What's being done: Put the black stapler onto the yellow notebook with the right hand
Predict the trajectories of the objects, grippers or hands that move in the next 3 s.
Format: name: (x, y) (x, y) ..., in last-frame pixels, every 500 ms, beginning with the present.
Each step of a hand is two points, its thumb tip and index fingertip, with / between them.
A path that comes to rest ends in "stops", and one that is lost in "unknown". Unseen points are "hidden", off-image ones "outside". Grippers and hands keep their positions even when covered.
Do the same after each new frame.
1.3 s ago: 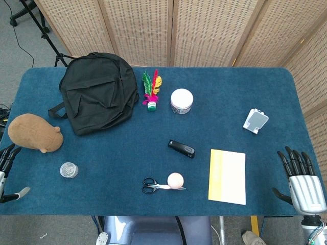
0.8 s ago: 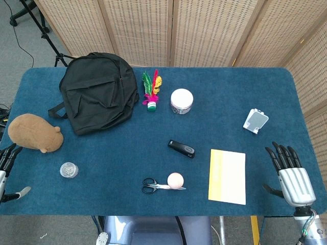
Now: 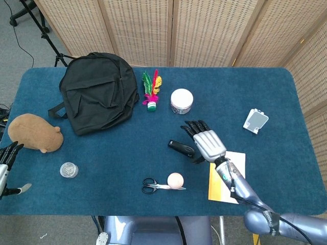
black stapler: (181, 149) (181, 149) (183, 149) (203, 151) (228, 162) (230, 172) (229, 173)
left robot hand: (31, 184)/(24, 144) (30, 182)/(22, 142) (30, 182)/(23, 143) (33, 184)/(27, 144) (35, 185)/(30, 145) stops
right robot hand: (193, 163)/(181, 127) (179, 157)/(173, 138) (181, 155)/(176, 140) (203, 159)/(198, 145) (229, 170)/(223, 156) (230, 179)/(224, 165) (225, 181)/(212, 149)

